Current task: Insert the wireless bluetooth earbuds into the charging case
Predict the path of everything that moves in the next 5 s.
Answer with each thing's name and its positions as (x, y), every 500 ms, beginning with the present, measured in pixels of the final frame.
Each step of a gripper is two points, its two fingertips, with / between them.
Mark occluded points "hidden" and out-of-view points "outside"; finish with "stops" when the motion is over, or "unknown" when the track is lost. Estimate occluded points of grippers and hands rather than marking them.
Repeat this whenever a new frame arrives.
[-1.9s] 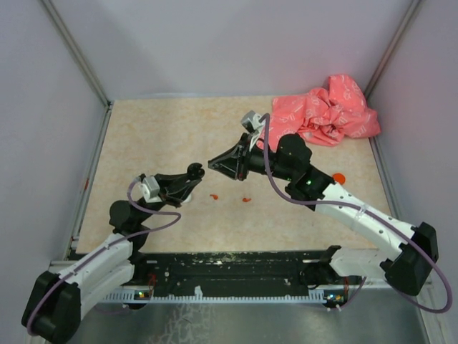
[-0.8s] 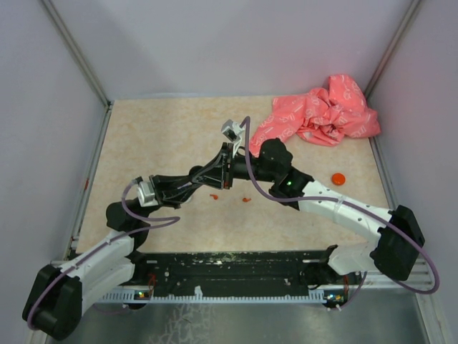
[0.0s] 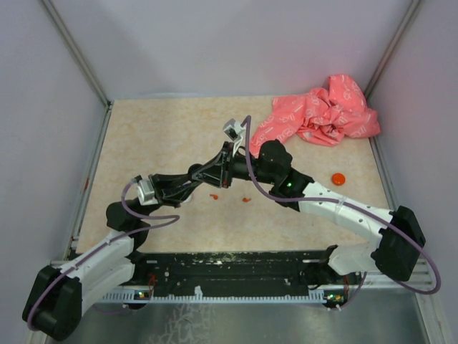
robot's right gripper: (193, 174)/(194, 172) (195, 172)/(197, 171) (196, 171)/(198, 170) (197, 171)/(199, 170) (197, 171)/(199, 170) (197, 171)/(199, 170) (199, 173)/(201, 172) (198, 172)/(203, 169) (198, 176)/(202, 172) (196, 188)/(200, 184) (200, 181)/(205, 175)

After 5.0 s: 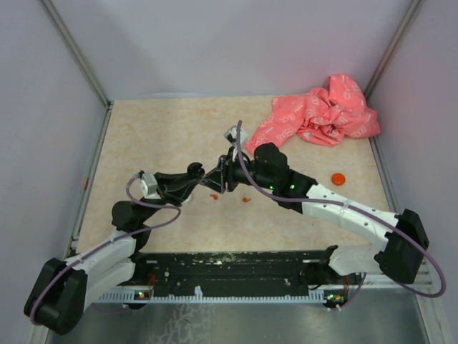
black charging case: (196, 171) (197, 171) (198, 171) (200, 174) (203, 179) (205, 182) (206, 179) (197, 172) (168, 188) (168, 192) (170, 195)
robot's left gripper: (198, 172)/(200, 176) (199, 173)/(202, 177) (201, 174)/(203, 178) (204, 177)/(206, 182) (205, 180)/(207, 185) (208, 186)/(209, 190) (209, 183)/(210, 188) (197, 172)/(200, 173) (170, 190)/(173, 188) (170, 200)/(175, 195) (159, 199)/(174, 186)
robot's right gripper: (200, 181)/(205, 175) (196, 181)/(201, 175) (193, 184)/(197, 178) (188, 181)/(193, 175) (203, 173)/(210, 162) (202, 189)/(206, 179) (205, 189)/(207, 178) (221, 178)/(231, 167) (239, 187)/(251, 178) (244, 188)/(257, 180) (251, 190)/(266, 183)

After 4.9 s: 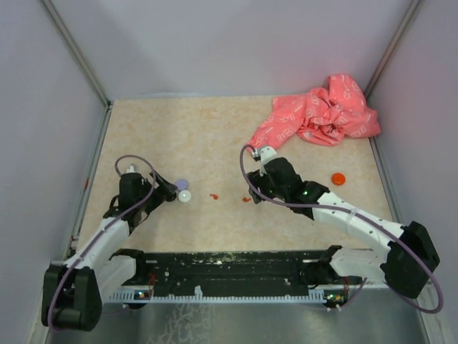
orange charging case: (339, 178) hidden hidden (339, 178) (335, 182) (329, 183) (321, 182) (318, 182) (316, 182) (314, 182) hidden
robot's left gripper: (160, 200)/(175, 187) (144, 173)/(166, 168) (150, 170)/(174, 172) (154, 173)/(178, 176) (154, 173)/(178, 177) (155, 174)/(179, 178) (155, 174)/(179, 178) (156, 174)/(180, 178) (158, 175)/(181, 180) (165, 173)/(187, 180) (184, 172)/(200, 180)
robot's right gripper: (250, 190)/(265, 183) (265, 183)/(286, 179) (306, 170)/(327, 177) (325, 167)/(343, 175) (325, 173)/(342, 178) (319, 181)/(336, 185) (310, 181)/(328, 184) (310, 180)/(325, 180) (309, 182)/(323, 182) (297, 180)/(309, 179) (259, 161)/(270, 159)

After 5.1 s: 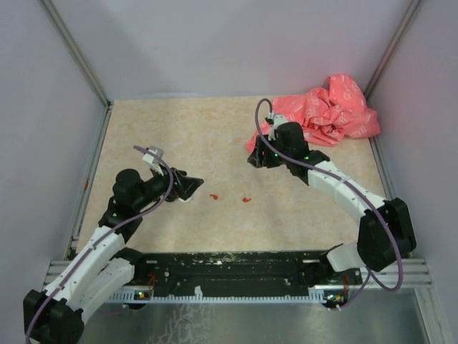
orange charging case: hidden (223, 164) (219, 165) (216, 165) (216, 168) (219, 171) (221, 172) (221, 172) (220, 171) (232, 159) (229, 176)
robot's left gripper: (187, 173)/(202, 180) (201, 168)/(214, 176) (211, 165)/(224, 173) (216, 163)/(223, 168) (218, 165)/(222, 168) (219, 170)/(223, 174) (222, 170)/(225, 174) (220, 170)/(223, 173) (213, 167)/(225, 179) (212, 174)/(226, 190) (215, 179)/(225, 196)
robot's right gripper: (249, 159)/(260, 158) (221, 157)/(231, 157) (214, 160)/(223, 161) (212, 163)/(221, 164) (212, 164)/(226, 166) (219, 156)/(235, 157) (218, 166)/(231, 168) (219, 169)/(224, 171) (221, 168)/(225, 169) (233, 156)/(237, 156) (228, 172)/(230, 168)

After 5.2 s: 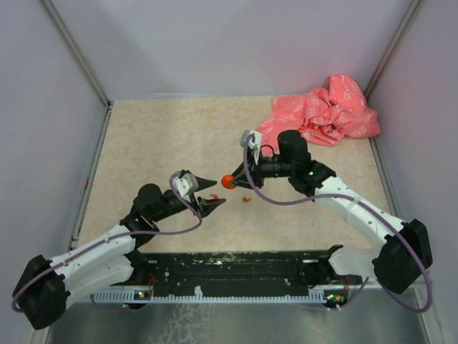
orange charging case: (228, 182) (229, 190) (227, 192) (225, 194) (225, 196) (224, 195) (213, 183) (207, 180) (201, 177) (195, 175) (195, 175)
robot's left gripper: (217, 182)/(225, 198) (224, 188)/(225, 200) (225, 191)/(226, 200) (226, 196)/(226, 200) (224, 195)/(224, 199) (224, 202)/(224, 206) (211, 187)/(213, 190) (205, 187)/(208, 191) (195, 180)/(198, 183) stops
robot's right gripper: (229, 181)/(230, 177) (231, 190)/(231, 184) (228, 192)/(227, 187) (226, 196)/(225, 191) (227, 194)/(227, 187) (230, 182)/(232, 175) (230, 174)/(234, 168) (243, 192)/(247, 188) (242, 198)/(247, 195) stops

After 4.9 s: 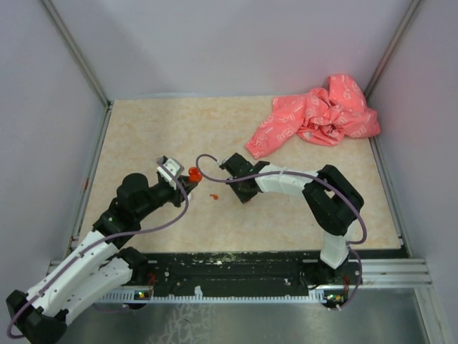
orange charging case: (195, 175) (200, 178) (203, 178) (204, 175) (203, 173) (202, 173) (200, 173) (200, 174) (199, 173) (191, 167) (179, 161)
orange earbud: (246, 199) hidden hidden hidden hidden hidden hidden hidden (201, 174) (193, 168) (181, 162)
robot's left gripper: (193, 179)/(197, 182) (199, 183)/(202, 186) (203, 182)/(206, 186) (204, 177)/(207, 181) (203, 175)/(206, 179) (203, 175)/(205, 180) (202, 176)/(205, 181) (202, 177)/(204, 181) (201, 177)/(204, 182) (192, 170)/(195, 174) (178, 165)/(182, 168)
robot's right gripper: (243, 200)/(245, 198) (238, 191)/(241, 189) (227, 167)/(230, 165) (211, 168)/(212, 167) (206, 169)/(207, 167) (202, 172)/(203, 170) (202, 173)/(203, 171) (203, 171)/(205, 170) (205, 171)/(209, 168) (213, 171)/(221, 167) (216, 192)/(224, 187)

